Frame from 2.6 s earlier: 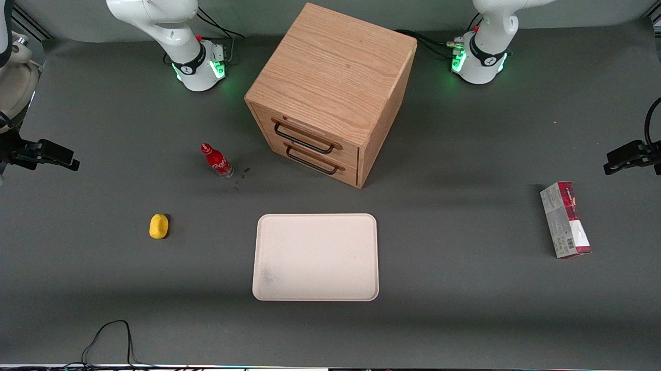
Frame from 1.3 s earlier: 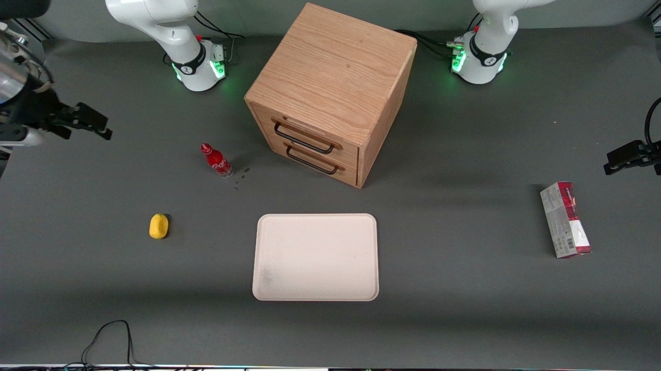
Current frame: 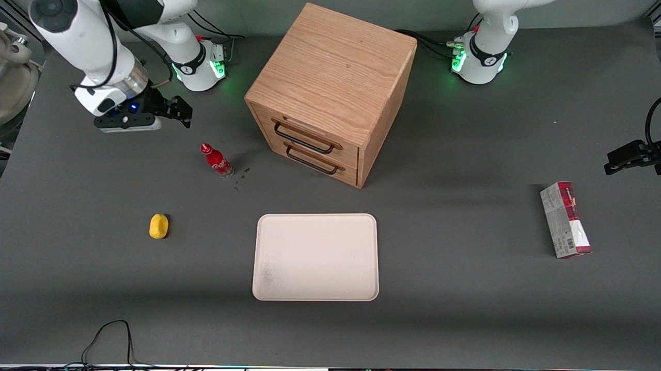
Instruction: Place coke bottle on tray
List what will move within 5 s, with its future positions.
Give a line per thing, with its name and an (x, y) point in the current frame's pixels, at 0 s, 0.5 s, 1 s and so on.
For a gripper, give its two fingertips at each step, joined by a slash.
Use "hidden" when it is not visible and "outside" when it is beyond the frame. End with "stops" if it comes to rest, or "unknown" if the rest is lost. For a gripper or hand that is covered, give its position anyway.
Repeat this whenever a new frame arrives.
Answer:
red coke bottle: (217, 161) (217, 161) (217, 161) (217, 161) (217, 161) (217, 161) (215, 163) (195, 154) (176, 142) (183, 164) (217, 218)
gripper: (154, 128)/(188, 126) (167, 146)/(198, 144) (183, 149)/(213, 147) (188, 150)/(217, 148) (191, 151)/(219, 149) (202, 152)/(212, 152) (201, 154)/(210, 153) (172, 146)/(183, 146) (148, 121)/(161, 121) (153, 148)/(166, 147) (197, 209)/(210, 208)

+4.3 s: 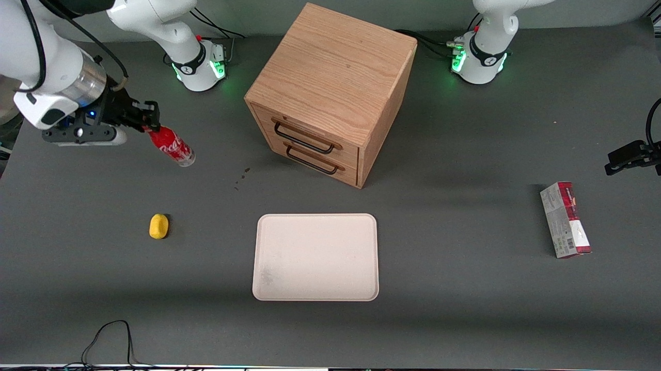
red coke bottle: (170, 144) (204, 198) (235, 241) (247, 263) (264, 271) stops
gripper: (145, 128)/(158, 128) (180, 190)/(194, 190) (217, 233)/(229, 232) (229, 256)/(241, 255) (248, 263)/(259, 262) (248, 263)/(259, 262) (249, 261)/(260, 260) (236, 258)/(266, 255) (199, 223)/(236, 220) (146, 194)/(185, 195) (100, 192)/(136, 193)

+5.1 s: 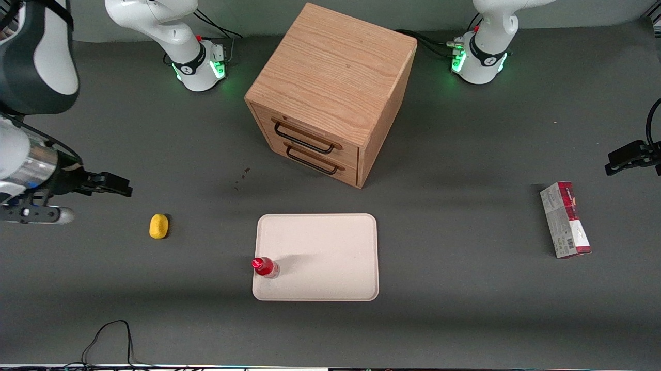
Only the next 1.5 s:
gripper: (94, 192)/(130, 193) (63, 176)/(101, 178) (48, 164)/(87, 165) (44, 160)/(82, 161)

